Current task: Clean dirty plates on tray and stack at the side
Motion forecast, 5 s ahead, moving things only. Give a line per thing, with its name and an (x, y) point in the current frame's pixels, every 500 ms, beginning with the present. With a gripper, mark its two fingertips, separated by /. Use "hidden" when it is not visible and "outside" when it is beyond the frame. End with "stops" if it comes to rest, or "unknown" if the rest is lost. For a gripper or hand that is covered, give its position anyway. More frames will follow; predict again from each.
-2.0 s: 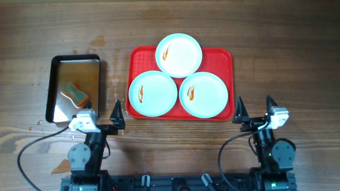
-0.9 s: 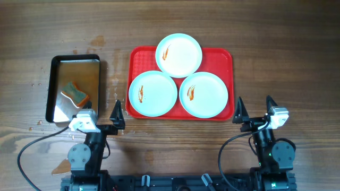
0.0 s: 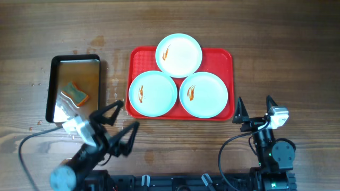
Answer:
robot's left gripper: (120, 102)/(136, 120) (82, 107)/(106, 90) (58, 98)/(73, 76) (71, 101)/(81, 87) (78, 94)/(78, 93) (71, 95)/(77, 86) (70, 92)/(76, 85) (65, 98)/(81, 80) (77, 100)/(88, 87) (79, 96)/(87, 87) (70, 91)/(78, 81)

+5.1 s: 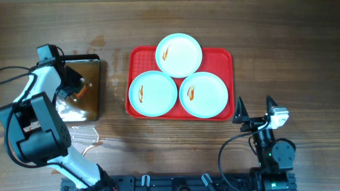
orange and green sponge: (75, 89) (73, 85) (77, 79) (74, 78) (67, 75) (65, 76) (65, 77) (67, 78) (68, 79) (69, 85) (68, 84)
robot's left gripper: (73, 87)/(75, 85) (71, 82)/(71, 82) (76, 76)/(76, 76) (74, 76)/(74, 76) (66, 74)/(66, 74) (67, 73)/(67, 73) (66, 78)/(66, 78) (68, 77)/(68, 77) (68, 81)/(68, 81) (71, 83)/(71, 83) (65, 86)/(65, 86)

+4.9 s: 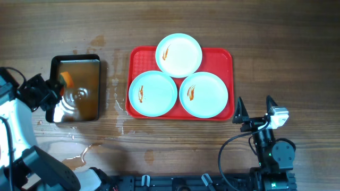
orange and green sponge: (65, 83) (73, 85) hidden (52, 79) hidden hidden (67, 48) (99, 54) (131, 59) (155, 73) (161, 93)
robot's left gripper: (63, 84)/(63, 84) (58, 83)/(58, 82) (45, 74)/(45, 74) (56, 63)/(56, 63) (69, 71)/(69, 71) (69, 75)/(69, 75) (76, 67)/(76, 67) (69, 52)/(69, 52) (106, 52)/(106, 52) (166, 80)/(166, 80) (160, 89)/(161, 89)

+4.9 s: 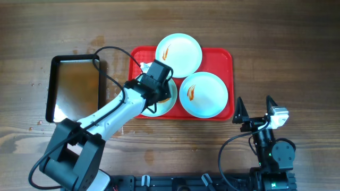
orange and green sponge: (162, 92) (159, 94) (159, 94) (157, 94) (153, 94) stops
robot's left gripper: (161, 90)/(161, 90) (157, 92)/(157, 92) (157, 92)/(157, 92) (154, 90)/(154, 90) (150, 89)/(160, 87) (136, 84)/(162, 78) (136, 85)/(161, 78) (135, 85)/(161, 78) (133, 88)/(159, 81) (120, 98)/(142, 84) (118, 100)/(141, 87)
robot's right gripper: (240, 98)/(267, 96) (240, 98)/(267, 96) (240, 98)/(267, 96) (240, 98)/(267, 96) (240, 98)/(267, 96) (248, 110)/(262, 92) (225, 75)/(248, 65) (198, 83)/(224, 81) (190, 74)/(197, 72) (173, 85)/(183, 82) (172, 86)/(179, 81)

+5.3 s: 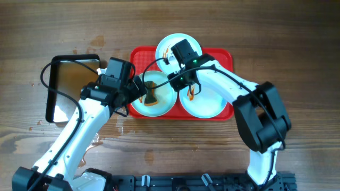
robot's left gripper: (118, 101)/(141, 87) (119, 100)/(139, 88) (124, 98)/(135, 91) (130, 98)/(144, 91) (135, 99)/(144, 94) (134, 101)/(145, 96) (146, 96)/(156, 93) (154, 93)/(157, 92) (147, 94)/(147, 94) (156, 91)/(156, 91) (152, 95)/(152, 95)

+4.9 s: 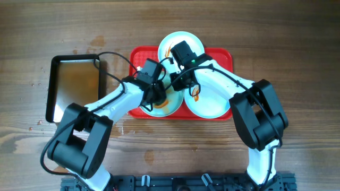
orange and green sponge: (160, 97) (151, 98) (161, 98) (153, 98) hidden (163, 96) hidden (116, 86) (91, 88) stops
light blue plate: (160, 94) (160, 94) (160, 93) (160, 93) (160, 93) (160, 93) (157, 93) (157, 93) (155, 92) (159, 88) (163, 73)
robot's left gripper: (158, 96)/(158, 96) (140, 93)/(140, 93) (161, 96)/(161, 96) (146, 97)/(147, 97) (144, 94)/(144, 94) (162, 94)/(162, 94) (134, 94)/(134, 94) (108, 80)/(108, 80) (88, 84)/(88, 84) stops
robot's right gripper: (177, 85)/(180, 84) (177, 85)/(180, 84) (178, 84)/(181, 84) (178, 84)/(181, 83) (178, 84)/(181, 83) (178, 84)/(181, 83) (176, 86)/(178, 85) (177, 83)/(177, 83) (172, 86)/(177, 85) (180, 85)/(180, 85) (180, 57)/(180, 57)

